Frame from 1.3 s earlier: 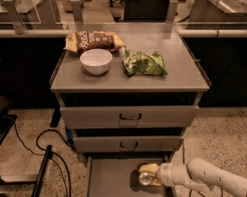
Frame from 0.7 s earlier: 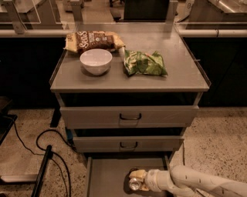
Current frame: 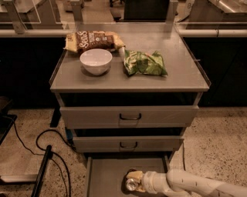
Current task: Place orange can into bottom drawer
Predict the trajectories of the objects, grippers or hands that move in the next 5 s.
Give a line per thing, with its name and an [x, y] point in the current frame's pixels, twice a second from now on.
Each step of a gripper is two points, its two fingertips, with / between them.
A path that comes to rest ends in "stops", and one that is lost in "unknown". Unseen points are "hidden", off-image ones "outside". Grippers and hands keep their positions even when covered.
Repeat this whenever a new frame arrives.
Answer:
orange can: [132, 180] [128, 179] [126, 180] [124, 181] [123, 181] [124, 182] [125, 182] stops
robot gripper: [127, 176]/[130, 188] [123, 175]/[126, 186] [121, 176]/[123, 187] [119, 177]/[121, 188] [118, 176]/[121, 187] [119, 177]/[121, 188] [120, 178]/[122, 189] stops

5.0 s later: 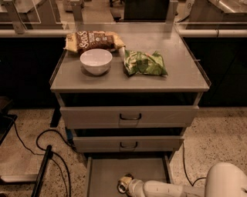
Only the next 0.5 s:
orange can: [125, 184] [121, 189]
robot gripper: [120, 179]/[122, 190] [119, 173]/[121, 195]

